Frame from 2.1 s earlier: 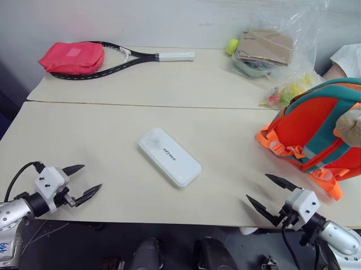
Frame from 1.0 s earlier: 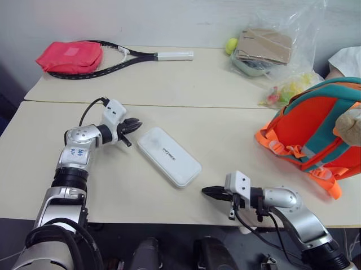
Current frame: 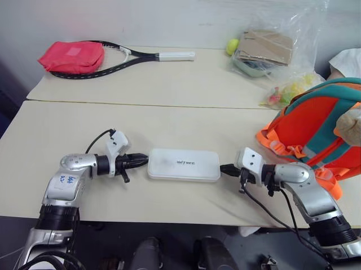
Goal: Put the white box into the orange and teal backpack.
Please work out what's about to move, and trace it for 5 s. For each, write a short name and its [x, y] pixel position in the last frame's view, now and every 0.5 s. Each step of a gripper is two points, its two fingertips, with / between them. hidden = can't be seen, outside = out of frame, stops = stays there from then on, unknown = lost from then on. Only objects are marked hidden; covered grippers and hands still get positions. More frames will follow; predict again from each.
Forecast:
white box: [184, 165] [187, 166] [188, 165] [187, 163] [179, 155] [171, 140] [158, 135] [140, 122] [140, 116] [141, 111] [162, 135]
orange and teal backpack: [323, 130] [323, 130] [323, 130] [323, 130] [323, 130] [322, 130] [316, 126] [295, 125] [260, 130] [226, 136] [228, 135]
tan plush zipper charm: [355, 127] [355, 127] [355, 127] [355, 127] [355, 127] [354, 125] [329, 111] [290, 100] [277, 116] [265, 132] [258, 133]
left gripper: [149, 160]/[149, 157] [153, 157]/[149, 161] [158, 153]/[151, 163] [169, 157]/[162, 163] [169, 154]/[163, 160] [158, 147]/[153, 152] [147, 143]/[143, 147] [130, 131]/[127, 137] [129, 130]/[125, 135] [127, 128]/[124, 133] [166, 143]/[162, 139]
right gripper: [219, 169]/[219, 167] [222, 167]/[223, 164] [223, 165]/[224, 163] [223, 167]/[223, 164] [245, 174]/[252, 169] [304, 174]/[321, 167] [283, 139]/[289, 137] [241, 135]/[247, 135] [229, 149]/[234, 149] [216, 164]/[221, 163] [214, 165]/[219, 163]

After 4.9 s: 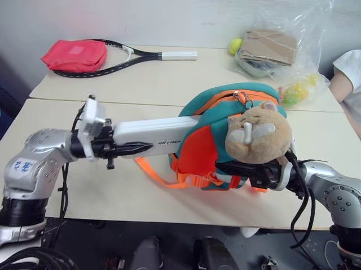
orange and teal backpack: [227, 136] [231, 133] [228, 133] [232, 132] [229, 131] [226, 125] [217, 122] [218, 117] [218, 116] [223, 123] [225, 125]
tan plush zipper charm: [259, 134] [254, 127] [251, 130] [246, 133] [237, 129] [208, 108] [161, 82] [168, 53] [166, 47] [167, 109] [169, 114]
left gripper: [153, 145]/[149, 141] [215, 137]/[213, 130] [180, 132]/[177, 105] [197, 146]/[203, 102] [242, 155]/[251, 102] [210, 115]/[209, 91] [164, 79]/[156, 71] [171, 42]/[162, 43] [157, 15]/[152, 23] [133, 40]/[132, 40] [146, 105]/[143, 74]
right gripper: [215, 165]/[220, 164] [212, 164]/[217, 163] [210, 162]/[216, 161] [209, 161]/[215, 161] [205, 160]/[211, 160] [202, 156]/[207, 156] [201, 153]/[207, 152] [203, 146]/[208, 146] [203, 143]/[209, 144] [202, 149]/[208, 149] [203, 151]/[209, 151]

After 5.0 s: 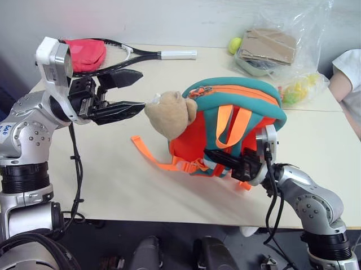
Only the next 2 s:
tan plush zipper charm: [169, 114] [166, 110] [151, 111] [143, 128] [151, 142]
left gripper: [146, 105]/[143, 74] [164, 116]/[160, 90] [153, 116]/[146, 102] [147, 133]/[140, 121] [157, 147]/[149, 134]
right gripper: [203, 151]/[209, 151] [203, 151]/[209, 151] [204, 147]/[209, 147] [206, 142]/[211, 142] [208, 141]/[214, 142]

